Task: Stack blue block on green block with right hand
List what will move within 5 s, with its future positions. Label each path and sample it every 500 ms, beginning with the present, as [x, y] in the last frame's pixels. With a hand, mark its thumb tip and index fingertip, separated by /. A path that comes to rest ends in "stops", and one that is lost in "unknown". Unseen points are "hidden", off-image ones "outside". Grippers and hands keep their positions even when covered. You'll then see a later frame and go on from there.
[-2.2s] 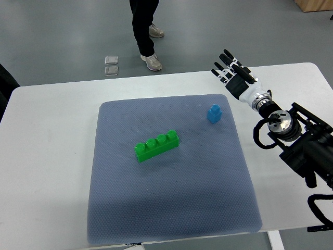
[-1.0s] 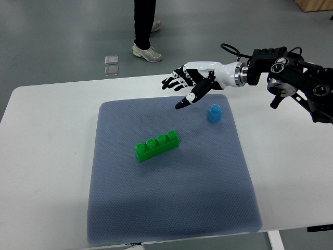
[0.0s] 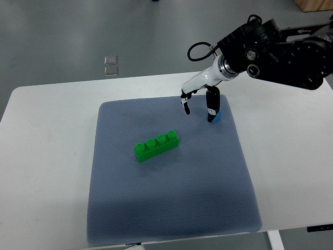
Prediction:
blue block: [214, 114] [214, 114] [214, 114] [214, 114] [214, 114] [215, 115] [215, 115] [216, 116] [216, 115] [214, 114] [204, 108]
right robot hand: [210, 121]/[188, 114] [213, 120]/[194, 110] [214, 119]/[198, 109] [215, 120]/[200, 112] [215, 121]/[202, 115] [213, 121]/[202, 115] [212, 120]/[202, 116] [220, 124]/[207, 115] [219, 122]/[207, 115] [215, 119]/[206, 114] [205, 113]/[196, 109]

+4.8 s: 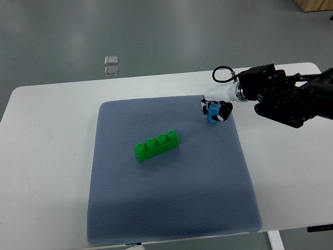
blue block: [213, 114] [190, 101] [150, 111] [149, 120] [157, 127] [161, 129] [163, 130] [165, 131] [166, 134] stops
right robot hand: [214, 118]/[205, 114] [191, 106]/[181, 102] [152, 117]/[140, 113] [149, 125]/[139, 120] [157, 132]/[147, 127] [161, 134]/[151, 129] [164, 136]/[154, 130] [165, 137]/[155, 131] [166, 139]/[156, 134] [167, 142]/[157, 137] [167, 143]/[158, 137]

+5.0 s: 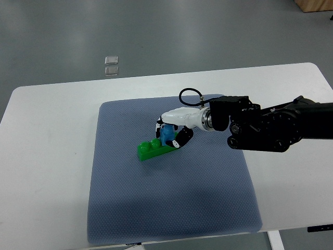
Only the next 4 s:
blue block: [168, 135] [165, 134] [162, 137] [161, 138] [159, 138] stops
long green block: [159, 145] [157, 146] [155, 148] [154, 149] stops
right robot hand: [167, 143]/[158, 137] [164, 142]/[155, 136] [162, 145]/[152, 139] [161, 147]/[151, 139] [160, 148]/[149, 139] [159, 141]/[147, 130] [160, 124]/[146, 107] [165, 96]/[156, 75] [185, 45]/[189, 28]

